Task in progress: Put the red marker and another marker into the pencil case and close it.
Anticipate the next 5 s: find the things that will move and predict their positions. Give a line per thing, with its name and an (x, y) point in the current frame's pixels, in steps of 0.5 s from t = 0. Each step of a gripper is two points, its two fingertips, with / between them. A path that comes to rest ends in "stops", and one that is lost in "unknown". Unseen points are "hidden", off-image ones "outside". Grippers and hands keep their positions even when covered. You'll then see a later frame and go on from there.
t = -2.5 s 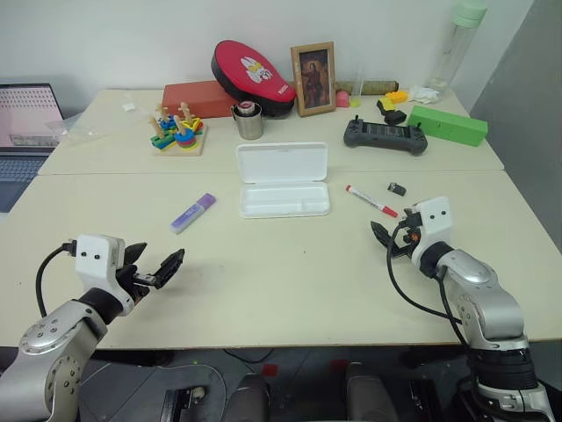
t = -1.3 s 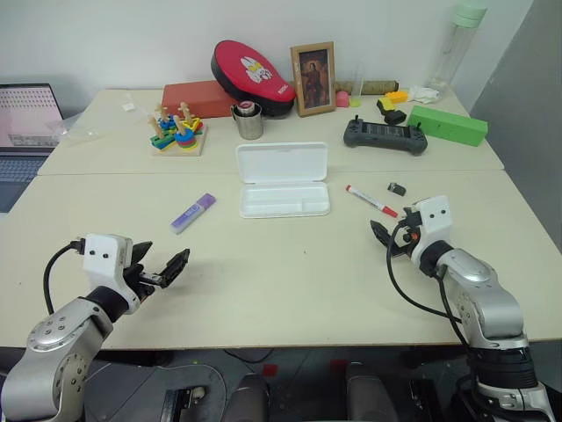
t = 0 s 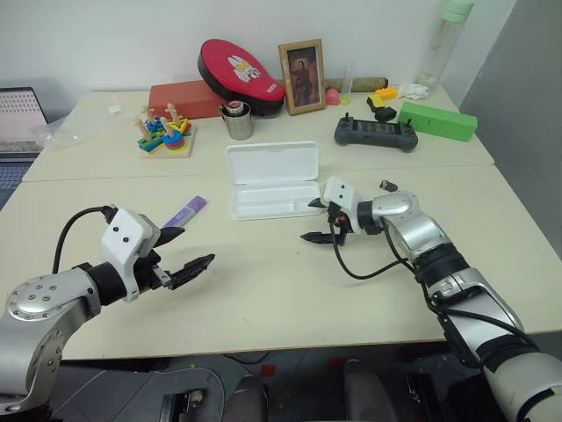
white plastic pencil case: (275, 180) (274, 181) (275, 186) (279, 200) (283, 213) (285, 222) stops
left gripper: (185, 229)/(214, 255) (185, 229)/(214, 254) (186, 229)/(215, 252) (187, 229)/(217, 252) (189, 229)/(219, 252) (191, 229)/(221, 254) (195, 230)/(224, 258) (215, 222)/(238, 260) (226, 212)/(245, 258) stops
right gripper: (300, 236)/(308, 205) (299, 235)/(303, 209) (300, 235)/(301, 216) (305, 247)/(306, 233) (310, 259)/(311, 249) (313, 269)/(312, 251) (317, 280)/(311, 238) (346, 245)/(352, 209) (356, 212)/(375, 184) (355, 199)/(378, 178) (358, 205)/(372, 193)

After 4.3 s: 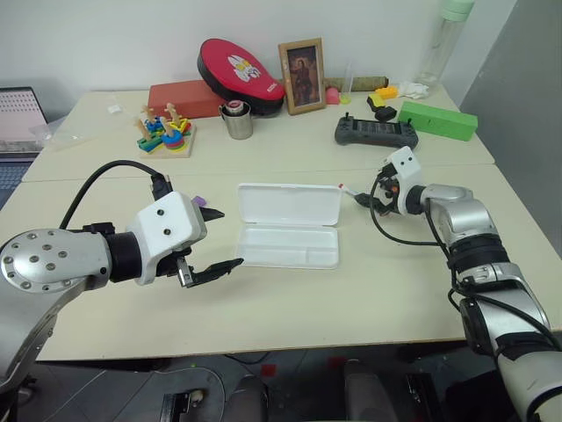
red and white marker: (365, 199) (362, 200) (358, 201) (376, 188) (347, 198) (307, 218) (295, 232) stops
left gripper: (225, 215)/(244, 259) (227, 211)/(246, 256) (228, 207)/(249, 252) (224, 204)/(246, 247) (213, 202)/(239, 240) (206, 205)/(233, 240) (204, 207)/(231, 241) (187, 203)/(217, 235) (166, 201)/(199, 225) (168, 205)/(200, 221) (175, 209)/(200, 218)
right gripper: (354, 196)/(380, 171) (357, 203)/(374, 187) (360, 209)/(368, 202) (380, 199)/(387, 192) (357, 208)/(361, 199) (317, 226)/(320, 217) (301, 239)/(303, 224) (304, 240)/(307, 211) (306, 248)/(308, 212) (298, 252)/(300, 214) (293, 253)/(295, 215)

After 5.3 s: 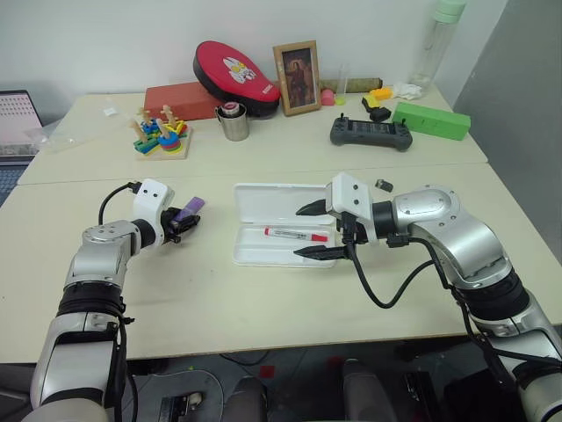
purple highlighter: (182, 218) (183, 219) (197, 222) (242, 245) (263, 250) (267, 256) stops
left gripper: (183, 210)/(200, 217) (185, 212)/(197, 218) (202, 215)/(209, 228) (248, 236)/(251, 253) (272, 237)/(272, 257) (279, 226)/(279, 258) (276, 207)/(279, 254) (263, 200)/(272, 253) (246, 204)/(258, 251) (225, 221)/(239, 250) (213, 236)/(227, 250)
right gripper: (293, 252)/(296, 215) (295, 252)/(298, 215) (303, 256)/(305, 218) (303, 256)/(304, 219) (303, 256)/(305, 218) (309, 251)/(311, 213) (329, 232)/(335, 199) (350, 215)/(361, 186) (355, 211)/(369, 185) (353, 208)/(366, 181) (350, 206)/(364, 178)

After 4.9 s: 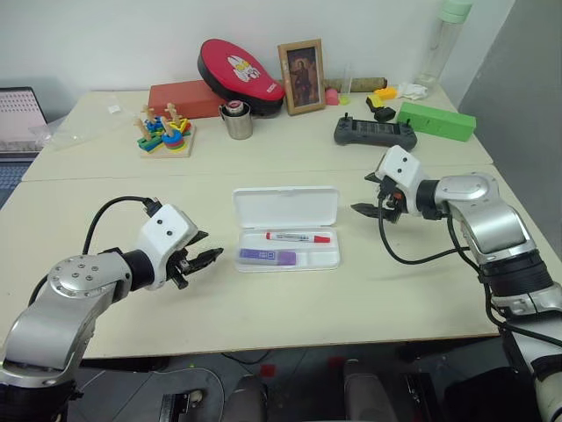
small black and gray eraser: hidden hidden hidden (388, 186) (385, 185) (382, 184) (379, 184) (375, 185) stops
left gripper: (209, 234)/(224, 250) (228, 243)/(238, 253) (238, 250)/(247, 258) (237, 229)/(243, 245) (296, 185)/(302, 203) (296, 187)/(301, 204) (293, 185)/(298, 202) (292, 185)/(298, 201) (291, 187)/(296, 203) stops
right gripper: (350, 206)/(364, 178) (350, 207)/(363, 179) (349, 207)/(362, 179) (359, 207)/(372, 179) (368, 200)/(385, 176) (373, 190)/(388, 172) (371, 191)/(385, 174) (379, 188)/(385, 182) (374, 188)/(379, 182) (371, 193)/(385, 173) (359, 196)/(375, 170)

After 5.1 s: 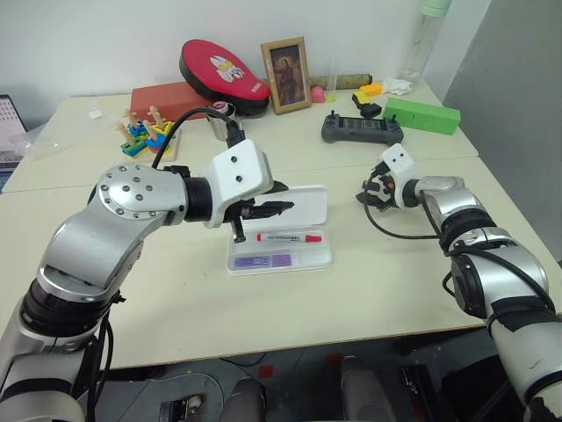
white plastic pencil case: (278, 229) (276, 229) (276, 229) (276, 229) (276, 229) (279, 229) (285, 225) stops
red and white marker: (289, 237) (287, 237) (287, 237) (287, 237) (288, 237) (290, 237) (295, 235) stops
purple highlighter: (262, 261) (260, 261) (260, 261) (260, 261) (261, 261) (263, 260) (269, 257) stops
small black and gray eraser: (371, 186) (369, 186) (367, 185) (366, 184) (367, 190) (360, 209) (319, 231) (309, 244) (322, 248) stops
left gripper: (289, 188)/(294, 204) (285, 188)/(291, 203) (284, 188)/(290, 204) (284, 188)/(291, 204) (279, 193)/(285, 209) (263, 210)/(270, 225) (247, 245)/(254, 256) (237, 239)/(245, 250) (238, 235)/(246, 246) (237, 231)/(245, 243) (234, 223)/(242, 236)
right gripper: (356, 196)/(372, 170) (358, 196)/(374, 171) (361, 192)/(372, 176) (363, 188)/(370, 181) (365, 194)/(372, 187) (359, 212)/(364, 205) (318, 235)/(322, 228) (309, 246)/(314, 239) (320, 253)/(326, 236) (330, 242)/(336, 217) (352, 204)/(354, 195)

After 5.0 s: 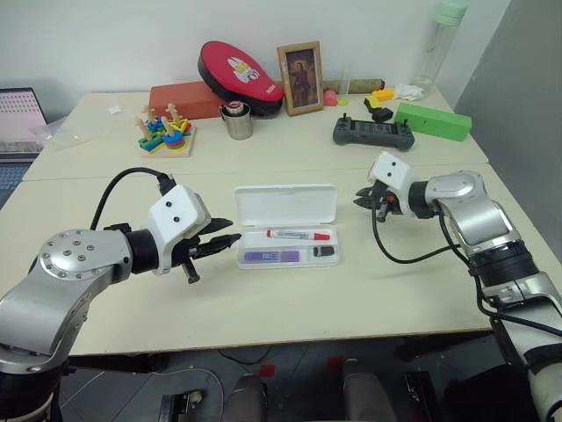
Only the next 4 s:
white plastic pencil case: (288, 225) (286, 228) (284, 232) (283, 241) (281, 246) (281, 246) (284, 245) stops
left gripper: (234, 222)/(241, 236) (228, 214)/(238, 226) (221, 200)/(231, 211) (219, 199)/(229, 210) (218, 201)/(229, 213) (210, 208)/(221, 216) (185, 216)/(198, 220) (163, 234)/(176, 234) (157, 251)/(170, 249)
right gripper: (353, 201)/(356, 193) (334, 192)/(336, 188) (309, 187)/(311, 184) (304, 217)/(305, 213) (296, 239)/(298, 235) (300, 225)/(302, 221) (330, 208)/(333, 205) (367, 216)/(371, 212) (383, 223)/(387, 220)

